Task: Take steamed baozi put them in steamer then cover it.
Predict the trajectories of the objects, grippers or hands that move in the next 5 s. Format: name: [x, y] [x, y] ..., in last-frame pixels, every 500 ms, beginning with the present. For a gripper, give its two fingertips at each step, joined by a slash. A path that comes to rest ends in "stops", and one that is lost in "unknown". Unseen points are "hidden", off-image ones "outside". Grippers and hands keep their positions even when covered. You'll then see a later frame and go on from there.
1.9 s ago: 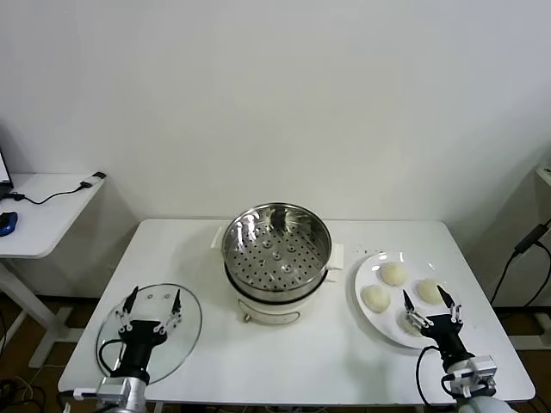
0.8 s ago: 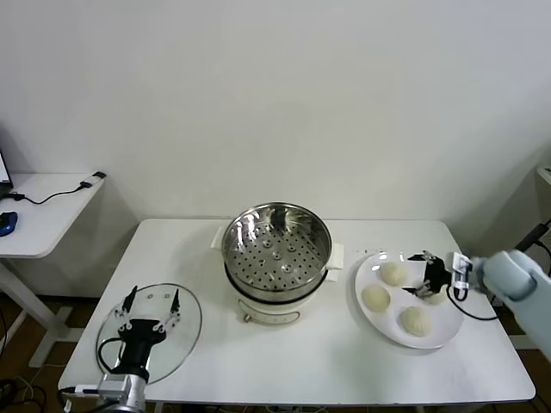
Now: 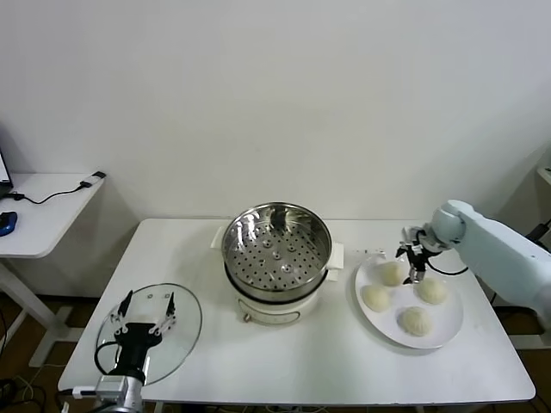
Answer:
white baozi: [393, 274] [391, 274] [388, 272] [375, 232] [328, 197] [286, 211] [279, 228] [279, 232] stops
robot's left gripper: [133, 291]/[172, 293] [132, 294]/[171, 295] [132, 295]/[171, 297] [132, 297]/[171, 299] [133, 298]/[173, 300] [132, 300]/[171, 302] [130, 303]/[170, 304] [131, 304]/[171, 305] [130, 302]/[170, 303] [132, 305]/[172, 306] [130, 308]/[170, 309]
robot's right gripper: [395, 259]/[401, 286] [392, 264]/[399, 288] [389, 261]/[395, 282] [363, 211]/[376, 231] [299, 186]/[323, 198] [266, 216]/[291, 220] [268, 229]/[293, 232] [267, 227]/[297, 231] [290, 193]/[317, 210] [360, 217]/[371, 246] [382, 271]/[390, 300]

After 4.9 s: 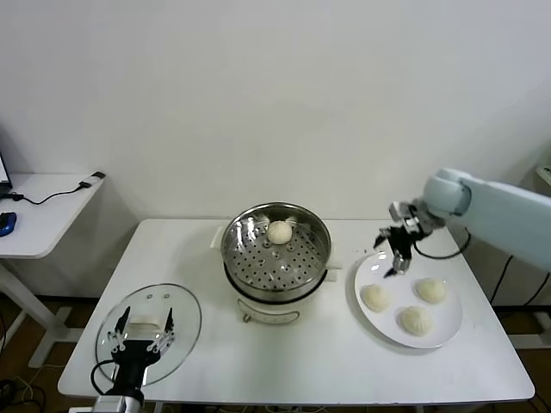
white baozi: [375, 298] [375, 298] [374, 297] [374, 293] [367, 239] [321, 210] [273, 219] [257, 247] [254, 256] stops
robot's right gripper: [381, 263]/[389, 292] [381, 283]/[388, 311] [375, 287]/[381, 312] [377, 280]/[381, 302] [369, 216]/[372, 237] [306, 190]/[308, 213] [265, 221]/[269, 243] [256, 246]/[260, 268] [260, 237]/[265, 265] [320, 221]/[328, 250] [385, 262]/[394, 293]

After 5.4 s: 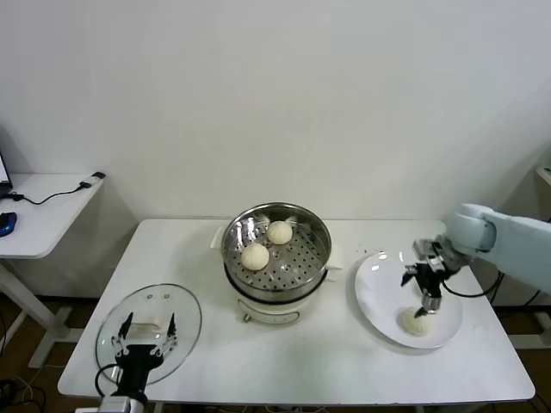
white baozi: [416, 321] [416, 321] [409, 301] [402, 282] [360, 265] [310, 249] [288, 250] [283, 262] [279, 274] stops
robot's left gripper: [134, 312]/[173, 313] [134, 315]/[173, 315] [133, 316]/[172, 316] [135, 315]/[174, 316] [134, 317]/[174, 318] stops
robot's right gripper: [408, 293]/[420, 323] [413, 305]/[424, 334] [411, 307]/[420, 331] [394, 271]/[408, 293] [343, 204]/[366, 218] [285, 230]/[312, 235] [269, 270]/[296, 272] [263, 276]/[297, 278] [273, 240]/[306, 251] [346, 206]/[363, 233] [406, 244]/[416, 273]

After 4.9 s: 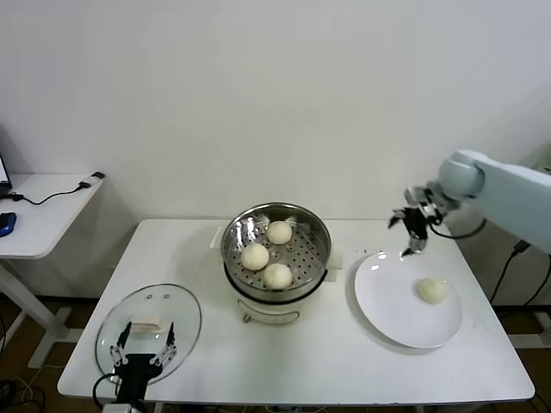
white baozi: [431, 290] [431, 290] [431, 290] [430, 288] [410, 262] [363, 218] [326, 211] [314, 231] [301, 251] stops
robot's left gripper: [133, 321]/[172, 322] [137, 321]/[176, 322] [138, 320]/[177, 321] [138, 321]/[177, 322] [140, 319]/[179, 320] [151, 313]/[190, 314] [157, 314]/[195, 316] [156, 312]/[195, 315] [158, 313]/[196, 315] [158, 312]/[196, 315] [154, 307]/[193, 310]
robot's right gripper: [399, 236]/[408, 265] [426, 269]/[435, 297] [429, 276]/[437, 304] [428, 280]/[434, 304] [408, 252]/[413, 274] [355, 196]/[358, 218] [315, 205]/[319, 228] [303, 229]/[307, 252] [302, 242]/[308, 266] [301, 233]/[306, 260] [298, 200]/[299, 230]

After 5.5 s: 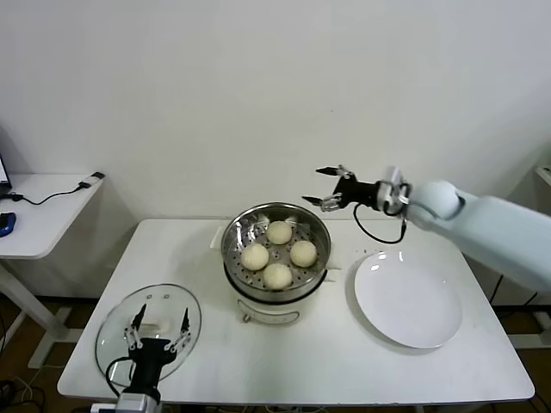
glass lid with white handle: [149, 334] [149, 334] [149, 334] [149, 334] [149, 334] [148, 333] [146, 331] [138, 317] [131, 285] [156, 257] [204, 250]
robot's left gripper: [147, 304]/[187, 308] [141, 299]/[181, 307] [135, 290]/[160, 312] [139, 302]/[145, 326] [142, 303]/[147, 325] [143, 291]/[148, 310] [146, 296]/[148, 303] [139, 288]/[140, 290] [118, 249]/[119, 250] [153, 214]/[154, 216] [218, 202]/[219, 205]
robot's right gripper: [322, 173]/[306, 199] [367, 181]/[341, 197] [408, 218]/[380, 227] [422, 241]/[392, 248] [426, 251]/[396, 257] [425, 260]/[395, 267] [421, 263]/[391, 270] [424, 262]/[394, 269] [423, 258]/[394, 266] [413, 254]/[384, 263] [417, 255]/[389, 263]

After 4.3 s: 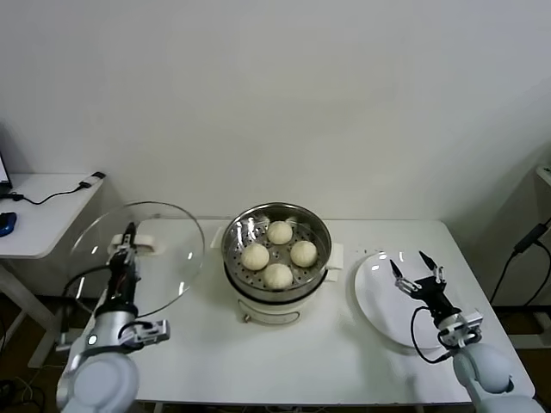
glass lid with white handle: [137, 260] [185, 253] [233, 246] [282, 238] [277, 245] stops
robot's left gripper: [131, 224]/[132, 226] [191, 205]/[192, 208] [254, 204]/[254, 206] [275, 207]/[275, 209] [275, 212]/[275, 214] [274, 213]/[274, 216] [273, 215]/[273, 218] [271, 209]/[273, 222] [262, 207]/[268, 233] [221, 213]/[241, 237] [167, 235]/[204, 250]
robot's right gripper: [417, 256]/[388, 264] [414, 254]/[386, 262] [424, 257]/[396, 265] [431, 258]/[402, 265] [430, 259]/[401, 265] [431, 259]/[402, 266] [432, 260]/[403, 267] [432, 260]/[403, 267] [433, 261]/[404, 268] [437, 262]/[408, 269] [437, 259]/[407, 265]

